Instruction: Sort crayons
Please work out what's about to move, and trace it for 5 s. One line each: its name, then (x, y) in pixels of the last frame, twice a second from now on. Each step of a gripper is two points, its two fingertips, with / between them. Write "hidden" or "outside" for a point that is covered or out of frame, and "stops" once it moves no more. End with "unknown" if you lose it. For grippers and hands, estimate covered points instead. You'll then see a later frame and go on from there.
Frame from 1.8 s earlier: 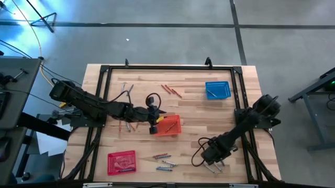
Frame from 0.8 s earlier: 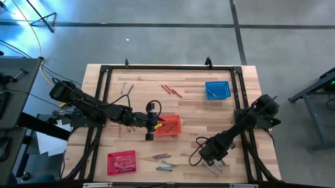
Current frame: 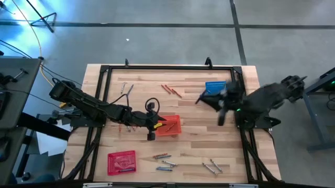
dark blue crayon: (202, 96) (186, 92) (169, 98) (164, 104) (158, 110) (156, 114) (157, 112) stops
robot's left gripper: (166, 121)/(167, 124) (166, 122)/(166, 125) (165, 124)/(166, 128) (154, 127)/(155, 131) (141, 123)/(143, 127) (147, 113)/(150, 116) (152, 108)/(155, 113) (154, 107)/(158, 113) (157, 105)/(161, 110) (160, 108)/(160, 109) (160, 109)/(160, 109)
robot's right gripper: (200, 98)/(200, 98) (184, 93)/(184, 93) (168, 100)/(168, 100) (157, 114)/(157, 114) (156, 112)/(156, 112) (156, 115)/(156, 115) (157, 112)/(157, 112) (157, 111)/(157, 111) (157, 111)/(157, 111) (157, 111)/(157, 111) (158, 113)/(158, 111)

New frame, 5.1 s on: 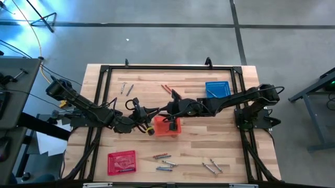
dark blue crayon: (158, 111) (154, 118) (133, 154) hidden hidden hidden hidden hidden hidden (123, 159) (123, 159)
robot's left gripper: (160, 109)/(160, 109) (155, 118)/(155, 118) (135, 154)/(135, 154) (121, 164)/(122, 165) (125, 161)/(126, 162) (126, 161)/(126, 162) (128, 159)/(129, 160) (127, 158)/(128, 161) (144, 156)/(144, 159) (159, 140)/(158, 144) (162, 135)/(162, 140)
robot's right gripper: (159, 114)/(159, 110) (169, 119)/(170, 112) (175, 120)/(176, 114) (174, 120)/(175, 114) (175, 122)/(176, 116) (175, 122)/(176, 116) (176, 122)/(177, 116) (178, 122)/(179, 116) (191, 132)/(193, 126) (208, 146)/(212, 142) (213, 164)/(218, 161)

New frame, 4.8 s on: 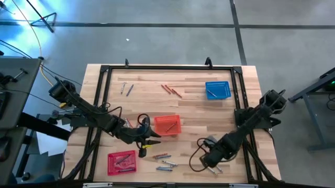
white crayon: (216, 166) hidden hidden hidden (203, 136) (203, 120) (208, 96) (218, 81) hidden hidden hidden
robot's left gripper: (161, 137)/(161, 142) (162, 135)/(162, 140) (162, 135)/(162, 140) (162, 134)/(162, 139) (163, 134)/(163, 138) (144, 100)/(148, 103) (138, 91)/(142, 94) (137, 80)/(141, 82) (139, 81)/(143, 84) (149, 92)/(152, 95) (150, 95)/(153, 99)
robot's right gripper: (209, 160)/(214, 156) (216, 168)/(221, 166) (217, 169)/(222, 167) (220, 165)/(221, 164) (206, 144)/(206, 144) (201, 122)/(201, 122) (208, 98)/(208, 97) (220, 85)/(220, 84) stops

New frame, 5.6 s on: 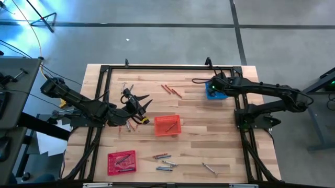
white crayon: (210, 169) (210, 169) (210, 169) (210, 169) (210, 169) hidden hidden hidden hidden hidden (176, 137)
robot's left gripper: (150, 95)/(152, 99) (150, 95)/(152, 99) (150, 95)/(152, 99) (149, 96)/(151, 99) (151, 99)/(153, 103) (156, 105)/(157, 109) stops
robot's right gripper: (219, 84)/(219, 84) (218, 85)/(220, 84) (210, 103)/(212, 102) (210, 135)/(211, 134) (207, 168)/(208, 166) (210, 170)/(211, 168) (212, 167)/(213, 166) (213, 164)/(213, 164) (191, 129)/(191, 129) (191, 127)/(191, 127) (181, 137)/(183, 133)

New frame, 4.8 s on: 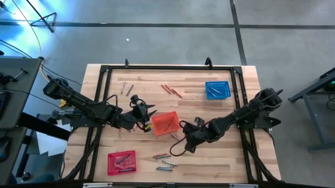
white crayon: (176, 138) (175, 136) hidden hidden hidden hidden hidden hidden (184, 132) (189, 120) (195, 107)
robot's left gripper: (155, 106)/(157, 110) (156, 110)/(157, 114) (155, 114)/(156, 118) stops
robot's right gripper: (185, 136)/(186, 134) (178, 137)/(181, 133) (175, 139)/(178, 135) (174, 140)/(176, 136) (177, 136)/(178, 135) (183, 143)/(183, 143) (191, 149)/(191, 149) (188, 148)/(188, 148) (181, 139)/(181, 139) (182, 133)/(182, 133) (195, 109)/(195, 109)

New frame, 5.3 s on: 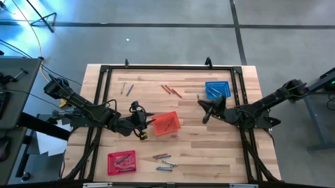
white crayon: (198, 99) (213, 84) (218, 86) (217, 88) hidden hidden (213, 93) stops
robot's left gripper: (155, 115)/(156, 119) (155, 115)/(156, 119) (155, 115)/(156, 119) (155, 115)/(156, 119) (154, 115)/(156, 119) (154, 115)/(156, 119) (162, 123)/(162, 128) (163, 129)/(163, 133) (159, 149)/(159, 154) (153, 152)/(153, 157) (155, 153)/(154, 157)
robot's right gripper: (198, 100)/(198, 100) (212, 86)/(212, 86) (218, 88)/(218, 88) (216, 90)/(216, 90) (214, 91)/(218, 90) (198, 91)/(202, 89) (191, 112)/(193, 108) (184, 140)/(185, 135) (181, 157)/(183, 151) (182, 158)/(184, 153) (186, 157)/(187, 151)

